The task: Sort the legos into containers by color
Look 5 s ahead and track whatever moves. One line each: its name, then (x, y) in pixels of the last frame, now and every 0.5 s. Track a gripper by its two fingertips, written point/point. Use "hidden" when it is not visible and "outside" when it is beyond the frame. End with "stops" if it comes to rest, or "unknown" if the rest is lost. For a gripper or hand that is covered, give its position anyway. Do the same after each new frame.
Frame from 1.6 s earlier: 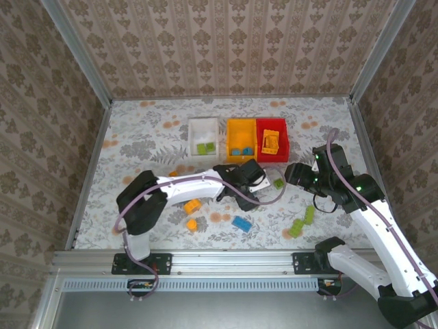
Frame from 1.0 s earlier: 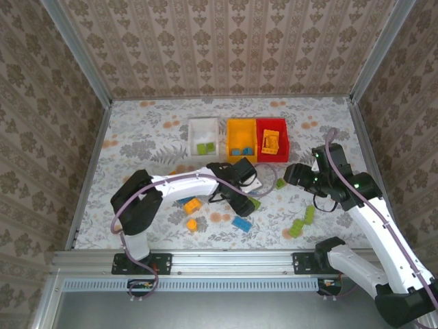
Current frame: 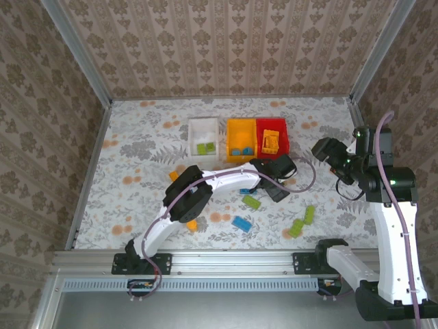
blue rectangular brick: (248, 188) (248, 188) (248, 188) (248, 188) (248, 188) (248, 188) (248, 188) hidden (251, 188) (254, 180) (246, 162)
robot's left gripper: (267, 176)/(280, 193) (274, 182)/(280, 190) (271, 176)/(276, 181) (213, 133)/(221, 134) (202, 136)/(210, 135) (198, 138)/(210, 137) (193, 138)/(212, 134) (180, 160)/(200, 155) (179, 166)/(198, 160) (189, 177)/(207, 172) (201, 158)/(218, 154)
robot's right gripper: (317, 149)/(333, 164) (315, 152)/(331, 167) (315, 153)/(330, 166) (263, 161)/(279, 164) (249, 161)/(264, 164) (247, 164)/(263, 166) (246, 194)/(265, 184) (245, 198)/(264, 183) (248, 189)/(262, 181) (252, 182)/(257, 180) (235, 139)/(240, 140)

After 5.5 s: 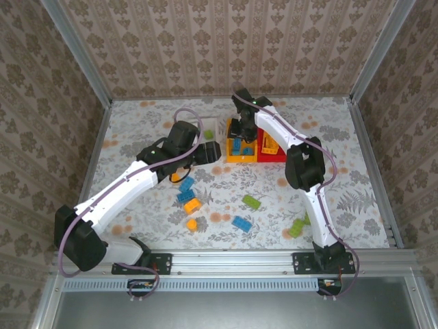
green rectangular brick: (251, 202) (251, 202) (251, 202) (251, 202) (251, 202) (251, 202) (251, 203) (250, 190) (249, 181) hidden (205, 141)
robot's left gripper: (198, 154)/(217, 151) (191, 159)/(210, 156) (180, 178)/(199, 177) (214, 193)/(228, 205) (248, 185)/(250, 206) (255, 189)/(254, 207) (251, 196)/(250, 211) (252, 199)/(252, 207) (231, 147)/(237, 153) (201, 131)/(208, 132) (197, 136)/(208, 137)
robot's right gripper: (233, 138)/(242, 140) (234, 130)/(246, 132) (239, 166)/(252, 164) (259, 182)/(275, 180) (288, 164)/(306, 168) (293, 170)/(311, 175) (290, 170)/(308, 175) (288, 169)/(306, 174) (277, 162)/(293, 166) (266, 158)/(281, 162) (263, 160)/(279, 163)

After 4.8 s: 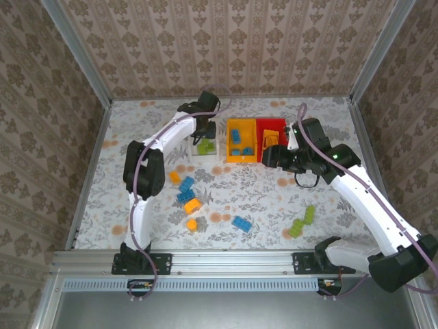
small orange brick: (174, 177) (174, 177) (174, 177) hidden hidden hidden hidden (273, 138) (274, 135) hidden hidden
robot's left gripper: (199, 134)/(209, 135) (194, 134)/(207, 134) (151, 166)/(166, 158) (137, 198)/(152, 189) (133, 207)/(150, 199) (134, 205)/(151, 198) (178, 166)/(193, 164) (223, 158)/(237, 162) (221, 157)/(235, 162) (219, 171)/(232, 182) (239, 206)/(239, 227)
robot's right gripper: (264, 159)/(280, 162) (250, 168)/(266, 168) (196, 190)/(212, 182) (175, 181)/(190, 173) (171, 181)/(183, 174) (172, 178)/(178, 175) (231, 126)/(239, 127) (269, 133)/(275, 135) (264, 129)/(275, 133) (264, 121)/(277, 124) (263, 164)/(280, 169)

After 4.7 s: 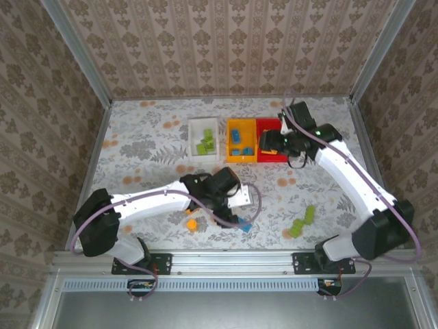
blue rectangular brick: (242, 223) hidden hidden hidden hidden (240, 138) (237, 141) (241, 140) stops
robot's left gripper: (231, 200)/(235, 219) (244, 209)/(242, 230) (244, 219)/(242, 231) (245, 182)/(248, 188) (239, 119)/(245, 121) (241, 133)/(248, 133) (240, 135)/(250, 134) (192, 139)/(203, 135) (145, 194)/(157, 188) (135, 208)/(147, 201) (150, 197)/(163, 191)
robot's right gripper: (263, 144)/(280, 147) (264, 168)/(281, 174) (266, 169)/(283, 175) (264, 164)/(280, 170) (256, 138)/(271, 144) (260, 137)/(276, 144) (260, 142)/(276, 148) (217, 206)/(233, 193) (197, 238)/(209, 219) (189, 230)/(196, 222) (217, 181)/(224, 177)

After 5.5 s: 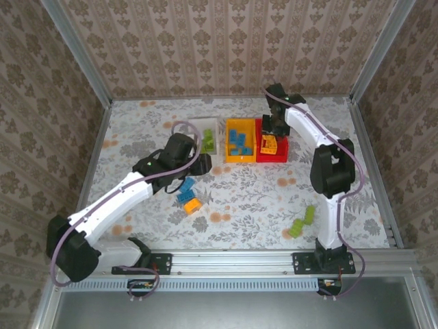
green rectangular brick: (309, 215) (309, 215) (309, 215) (309, 215) (308, 216) (304, 213) (274, 170) (201, 137) stops
robot's left gripper: (194, 163)/(207, 162) (215, 158)/(230, 160) (281, 185)/(292, 196) (310, 199)/(323, 211) (303, 207)/(315, 217) (305, 209)/(311, 213) (275, 166)/(280, 167) (210, 127)/(215, 126) (200, 131)/(205, 131) (196, 133)/(206, 133) (181, 129)/(198, 127)
robot's right gripper: (266, 134)/(274, 135) (263, 132)/(277, 135) (321, 116)/(343, 128) (325, 127)/(349, 140) (327, 138)/(350, 150) (326, 142)/(348, 154) (311, 140)/(331, 149) (258, 148)/(276, 151) (250, 162)/(266, 164) (248, 172)/(265, 172) (218, 212)/(234, 199)

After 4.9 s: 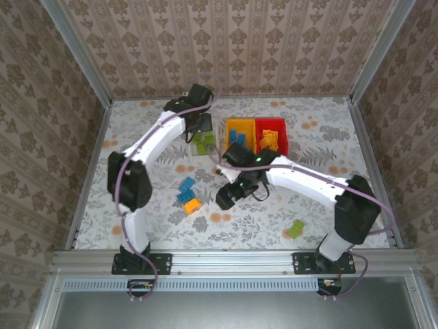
large orange brick: (192, 206) (192, 206) (192, 206) (214, 184) (250, 147) (271, 126) stops
green notched brick: (296, 228) (296, 228) (296, 228) (296, 228) (296, 228) (296, 228) (296, 228) (296, 228) (294, 227) (288, 224) (283, 221)
robot's left gripper: (190, 128)/(205, 126) (143, 174)/(160, 166) (125, 207)/(142, 197) (136, 206)/(151, 198) (193, 168)/(208, 166) (218, 152)/(233, 153) (233, 157)/(247, 162) (272, 184)/(284, 197) (299, 213)/(311, 232) (287, 216)/(299, 232) (287, 219)/(292, 225)
robot's right gripper: (222, 205)/(238, 194) (195, 220)/(211, 203) (186, 212)/(202, 198) (192, 207)/(204, 198) (253, 142)/(269, 140) (267, 124)/(281, 126) (263, 124)/(280, 127) (286, 111)/(307, 117) (313, 121)/(337, 134) (315, 126)/(339, 139) (314, 129)/(337, 142)

